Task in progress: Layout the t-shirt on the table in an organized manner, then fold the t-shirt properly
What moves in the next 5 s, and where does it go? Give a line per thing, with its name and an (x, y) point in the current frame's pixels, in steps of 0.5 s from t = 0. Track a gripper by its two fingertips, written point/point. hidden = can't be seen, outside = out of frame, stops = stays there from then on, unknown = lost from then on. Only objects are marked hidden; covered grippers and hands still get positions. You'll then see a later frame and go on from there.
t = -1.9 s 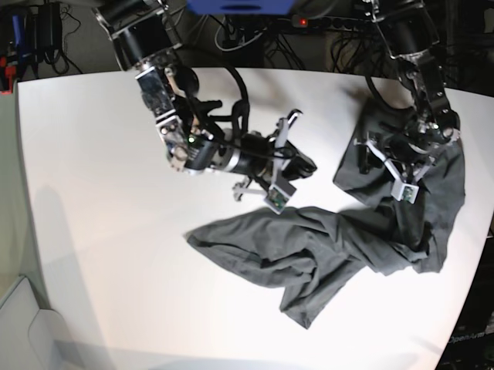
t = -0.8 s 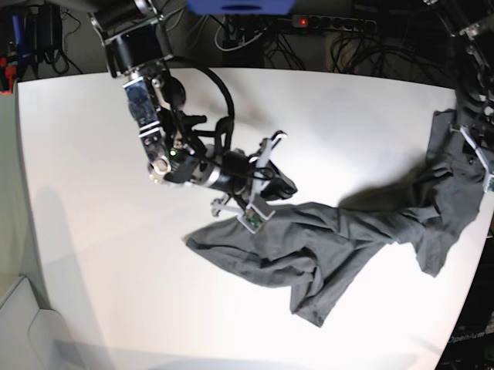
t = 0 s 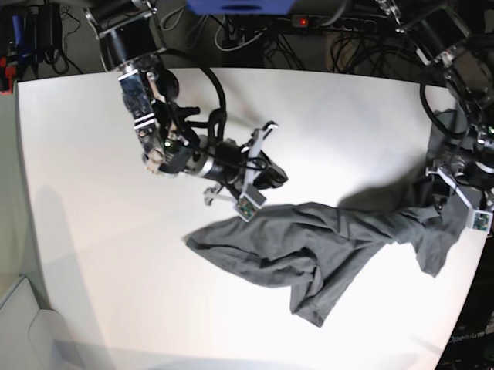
dark grey t-shirt: (354, 234) (354, 234) (354, 234) (357, 234) (361, 233) (365, 234) (367, 234) (368, 227) (363, 227) (366, 222) (369, 217)
robot's left gripper: (475, 216)/(438, 208) (444, 216)/(408, 211) (429, 210)/(406, 208) (424, 212)/(413, 211) (433, 245)/(431, 245) (443, 295)/(441, 295) (449, 289)/(447, 289) (460, 254)/(459, 253) (459, 232)/(457, 232) (458, 232)/(456, 232) (462, 227)/(460, 227)
robot's right gripper: (285, 178)/(283, 181) (286, 178)/(284, 181) (282, 178)/(280, 180) (281, 176)/(279, 178) (280, 173)/(278, 175) (280, 171)/(278, 173) (283, 174)/(281, 176) (277, 213)/(260, 228) (261, 201)/(244, 212) (265, 204)/(251, 211) (272, 176)/(271, 177)

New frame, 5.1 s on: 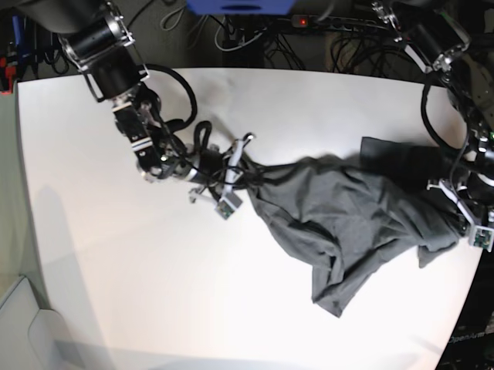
dark grey t-shirt: (364, 211) (383, 216) (364, 218) (342, 203) (332, 197) (327, 198) (324, 199) (325, 199) (327, 197) (330, 191) (330, 191)
robot's left gripper: (465, 229)/(463, 228) (479, 230)/(477, 229) (476, 232)/(474, 231) (482, 229)/(463, 226) (475, 213)/(457, 210) (415, 149)/(385, 141) (363, 130)/(363, 130) (353, 136)/(353, 136) (405, 104)/(405, 104) (482, 90)/(482, 90) (484, 124)/(484, 124)
robot's right gripper: (259, 186)/(258, 187) (219, 270)/(217, 271) (163, 299)/(161, 300) (164, 314)/(162, 315) (164, 308)/(159, 309) (166, 274)/(145, 282) (148, 241)/(136, 245) (147, 232)/(136, 236) (147, 234)/(136, 238) (161, 238)/(149, 241) (169, 226)/(157, 230)

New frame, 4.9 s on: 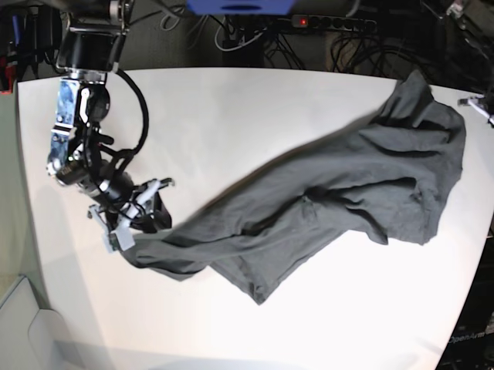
dark grey t-shirt: (330, 191) (330, 191) (338, 191) (357, 187) (357, 187) (357, 187) (365, 191) (358, 194) stops
robot's left gripper: outside (414, 145)/(414, 145) (394, 150)/(394, 150) (427, 141)/(427, 141) (427, 141)/(427, 141) (427, 141)/(427, 141) (427, 141)/(427, 141) (440, 128)/(440, 128) (447, 141)/(447, 141) (405, 215)/(405, 215) (393, 202)/(393, 202)
robot's right gripper: (169, 226)/(157, 230) (223, 217)/(212, 226) (236, 237)/(224, 246) (278, 215)/(261, 232) (268, 211)/(252, 230) (266, 210)/(251, 229) (248, 241)/(246, 243) (246, 304)/(244, 306) (296, 325)/(294, 327) (291, 294)/(288, 296) (264, 312)/(262, 315)

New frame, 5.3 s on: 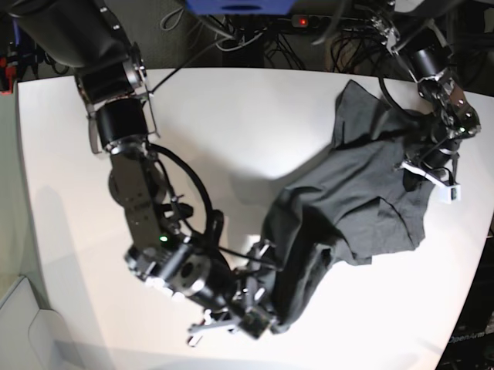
dark grey t-shirt: (358, 196) (364, 185) (370, 174) (375, 166) (375, 166) (375, 166) (375, 166) (372, 167) (368, 169) (363, 170) (363, 170)
robot's left gripper: (408, 186)/(408, 186) (425, 173)/(425, 173) (428, 171)/(428, 171) (428, 171)/(428, 171) (428, 171)/(428, 171) (428, 171)/(428, 171) (428, 171)/(428, 171) (428, 171)/(428, 171) (428, 169)/(428, 169) stops
robot's right gripper: (277, 318)/(274, 320) (365, 173)/(365, 176) (349, 141)/(348, 170) (321, 206)/(313, 230) (305, 209)/(296, 230) (300, 219)/(294, 229) (304, 208)/(296, 226) (307, 195)/(299, 212) (294, 215)/(294, 216) (183, 218)/(182, 219) (194, 232)/(191, 236)

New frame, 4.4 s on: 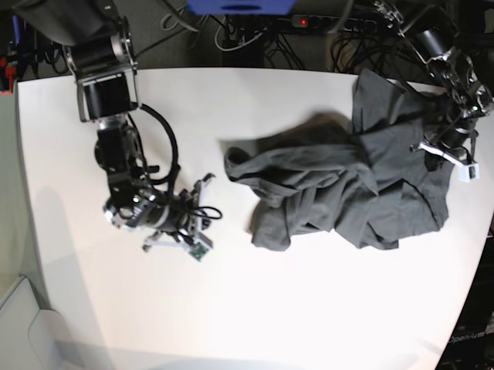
dark grey t-shirt: (363, 170) (363, 170) (363, 170) (363, 170) (363, 170) (363, 170) (359, 169) (332, 163) (310, 152) (308, 149) (307, 149)
robot's right gripper: (208, 223)/(207, 224) (176, 232)/(175, 233) (264, 239)/(249, 263) (292, 223)/(274, 249) (300, 203)/(282, 228) (307, 198)/(292, 219) (288, 216)/(286, 218) (180, 205)/(178, 206) (127, 148)/(125, 149) (124, 138)/(112, 151) (140, 116)/(122, 129)

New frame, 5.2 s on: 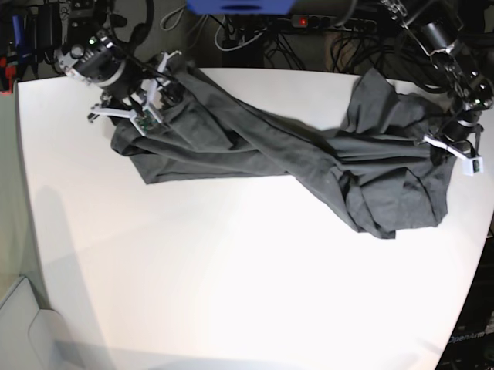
dark grey t-shirt: (307, 149) (307, 149) (307, 149) (307, 150) (304, 157) (288, 181) stops
robot's left gripper: (435, 162)/(435, 162) (436, 162)/(436, 162) (436, 162)/(436, 162) (436, 162)/(436, 162) (436, 161)/(436, 161) (440, 154)/(440, 154) (444, 159)/(444, 159) (449, 176)/(435, 178) (418, 192)/(401, 194) (424, 185)/(409, 189) (427, 183)/(411, 188)
robot's right gripper: (172, 103)/(151, 119) (212, 85)/(190, 101) (206, 75)/(185, 90) (193, 77)/(191, 79) (179, 134)/(177, 136) (130, 283)/(127, 283) (160, 304)/(158, 304) (151, 257)/(124, 267) (151, 167)/(123, 182) (151, 156)/(123, 171) (151, 155)/(123, 171)

